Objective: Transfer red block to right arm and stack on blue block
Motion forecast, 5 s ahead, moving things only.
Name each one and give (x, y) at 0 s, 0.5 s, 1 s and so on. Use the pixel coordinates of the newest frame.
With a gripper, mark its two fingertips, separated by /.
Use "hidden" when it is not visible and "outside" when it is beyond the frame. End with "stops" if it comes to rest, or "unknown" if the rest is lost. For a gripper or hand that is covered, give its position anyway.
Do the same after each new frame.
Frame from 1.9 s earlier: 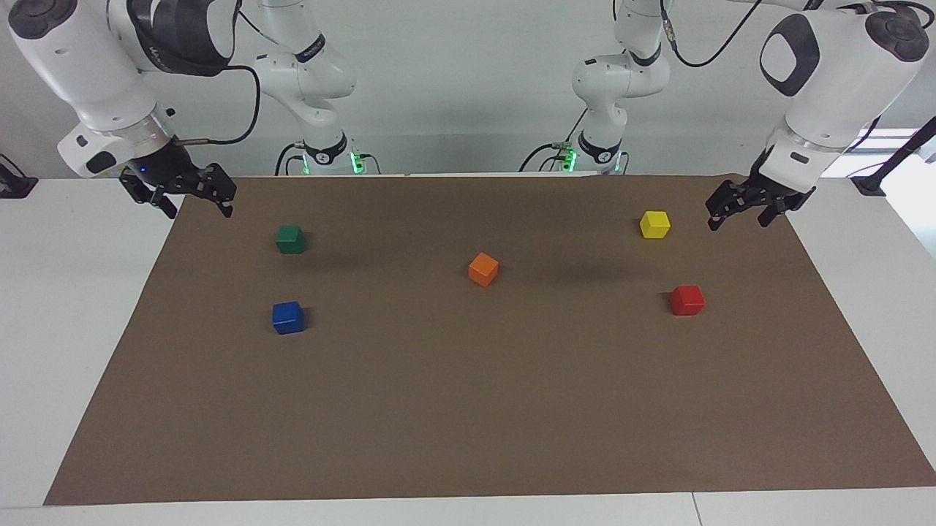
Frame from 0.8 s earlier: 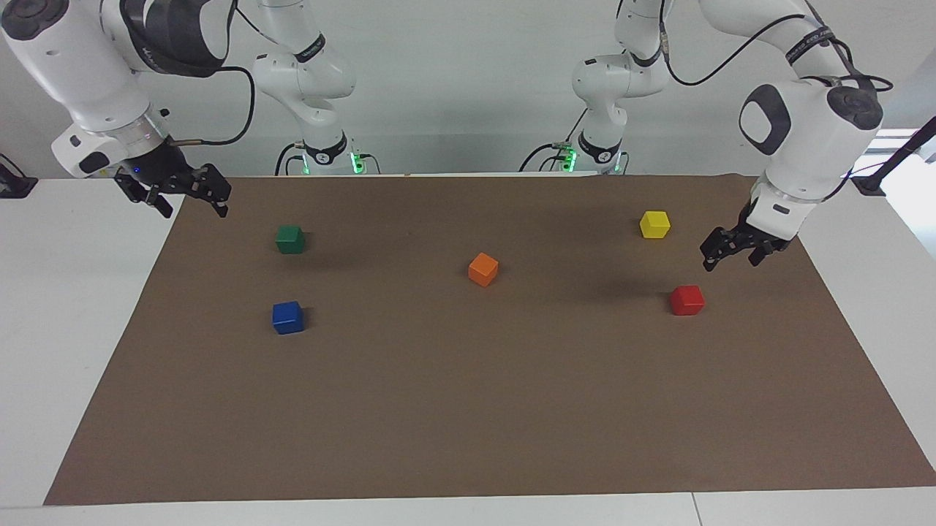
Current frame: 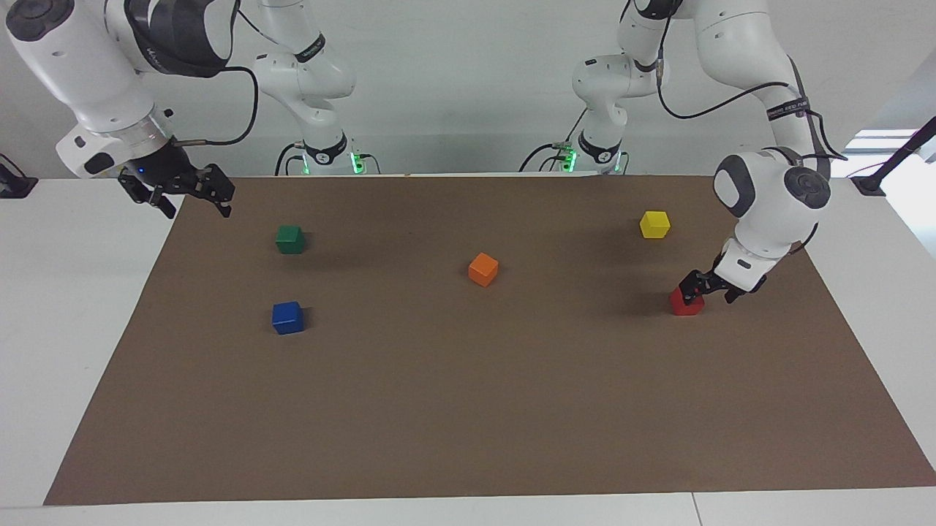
red block: (687, 300) (687, 300) (688, 300) (692, 296) (686, 278) (624, 255) (545, 243) (468, 230) (440, 221) (421, 213) (424, 215)
robot's left gripper: (690, 303)/(729, 301) (678, 303)/(716, 301) (675, 308)/(705, 306) (680, 306)/(701, 305) (686, 289)/(704, 282) (622, 266)/(627, 250) (537, 262)/(533, 241) (472, 249)/(463, 227) (442, 239)/(435, 217) (425, 232)/(417, 211) (426, 233)/(418, 213)
robot's right gripper: (173, 213)/(225, 212) (175, 213)/(227, 212) (176, 214)/(228, 213) (222, 218)/(265, 208) (292, 220)/(307, 187) (334, 240)/(324, 208) (361, 247)/(333, 220) (393, 238)/(364, 211) (407, 240)/(379, 213) (429, 244)/(404, 217) (434, 245)/(409, 218)

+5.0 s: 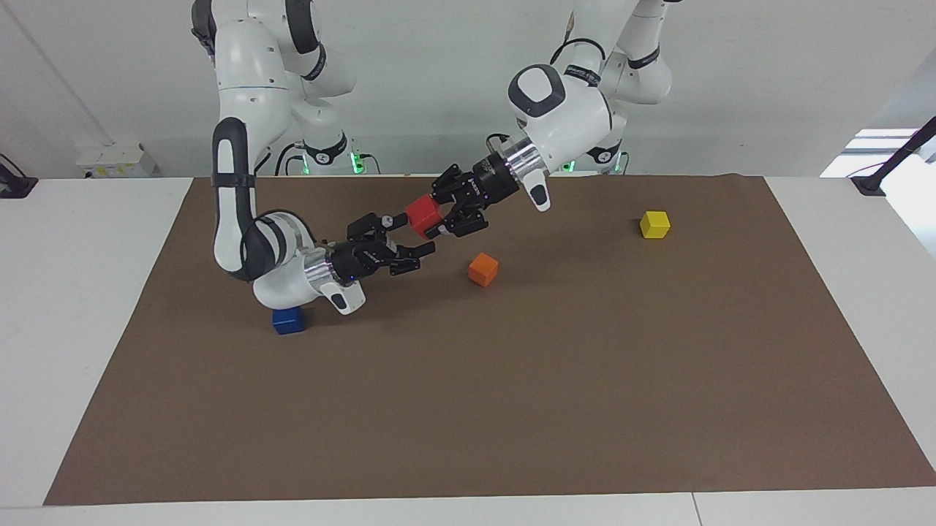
robot's left gripper: (426, 233)/(418, 213) (426, 233)/(418, 213) (427, 234)/(418, 213) (427, 234)/(419, 214) (427, 234)/(419, 214) (426, 233)/(418, 213) (432, 238)/(419, 206) (445, 244)/(428, 208) (523, 276)/(499, 236) (603, 288)/(578, 253) (642, 281)/(629, 252)
robot's right gripper: (434, 245)/(409, 218) (436, 241)/(411, 213) (452, 242)/(428, 215) (452, 238)/(430, 212) (452, 234)/(433, 212) (451, 230)/(437, 213) (449, 232)/(435, 215) stops

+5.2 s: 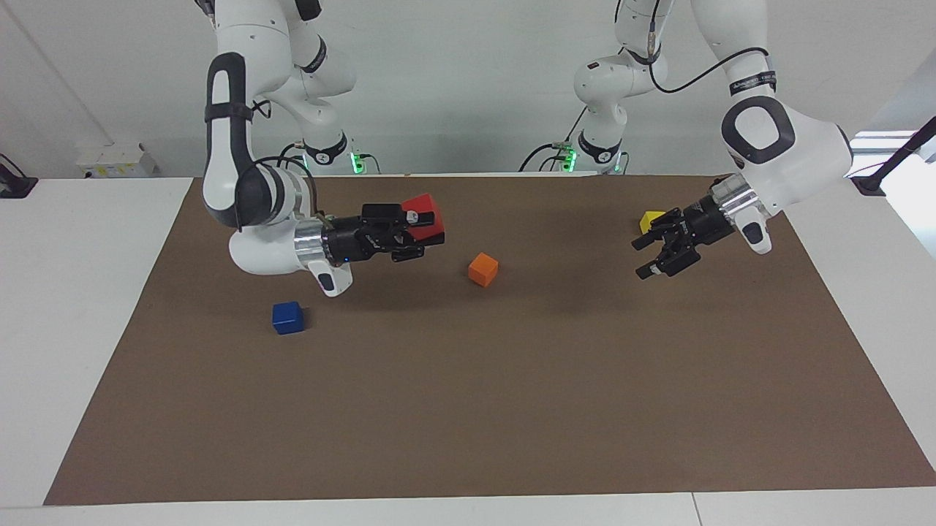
red block: (421, 218) (400, 191) (344, 205) (279, 238) (271, 291) (269, 308) (268, 310) (266, 314) (269, 313) stops
robot's left gripper: (642, 273)/(638, 248) (654, 254)/(679, 239) (674, 236)/(712, 227) (684, 220)/(726, 212) (691, 212)/(736, 205) stops
robot's right gripper: (444, 235)/(436, 217) (413, 215)/(420, 198) (341, 224)/(364, 216) (267, 251)/(297, 249) (261, 314)/(293, 310) (251, 325)/(280, 322) (261, 327)/(288, 324) (255, 331)/(282, 329) (260, 329)/(286, 327) stops

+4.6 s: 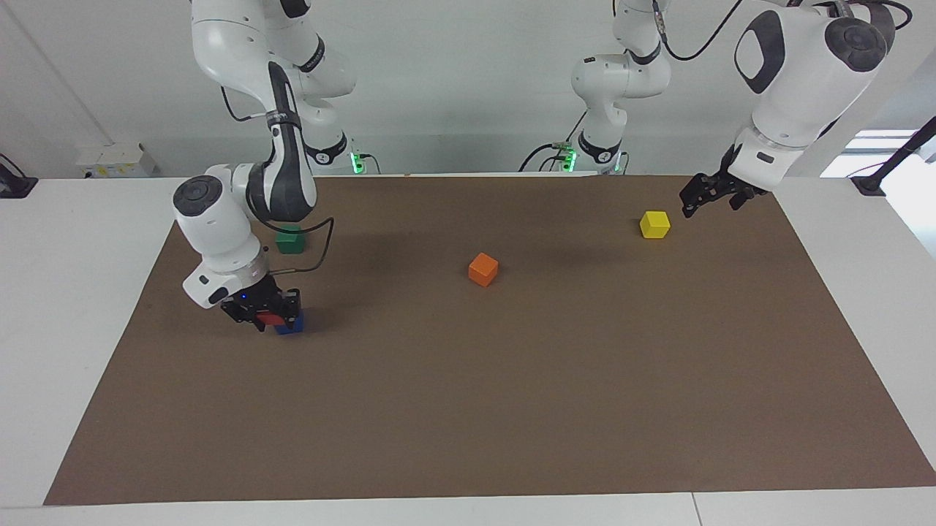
robot's right gripper: (263, 329)/(289, 327) (266, 329)/(291, 326) (266, 328)/(292, 325) (268, 326)/(293, 323) (268, 325)/(294, 322) (268, 325)/(294, 321) (268, 325)/(294, 321) (263, 324)/(298, 319) (259, 324)/(299, 318) (251, 318)/(292, 312) (242, 278)/(286, 274)

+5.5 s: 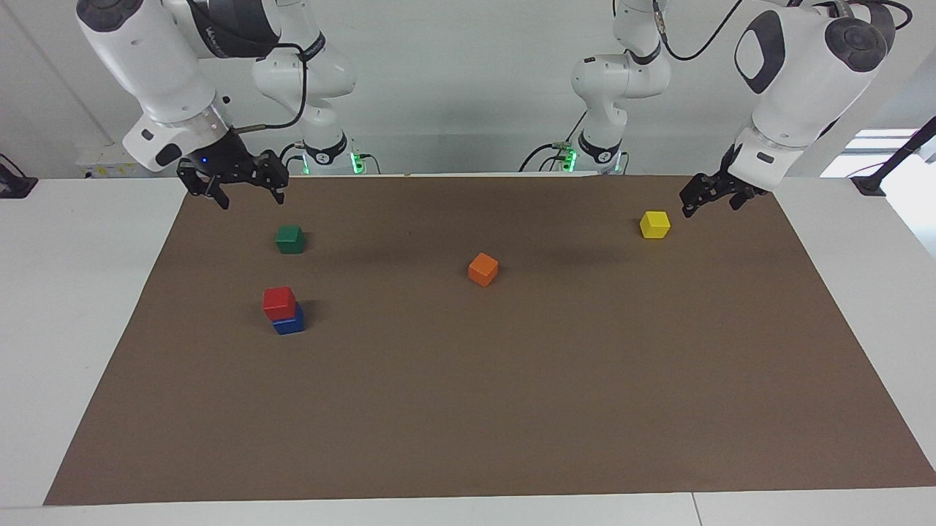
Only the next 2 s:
robot's right gripper: (227, 201)/(278, 197) (200, 188)/(253, 185) (196, 189)/(249, 186) (190, 198)/(244, 197) (190, 199)/(244, 197)

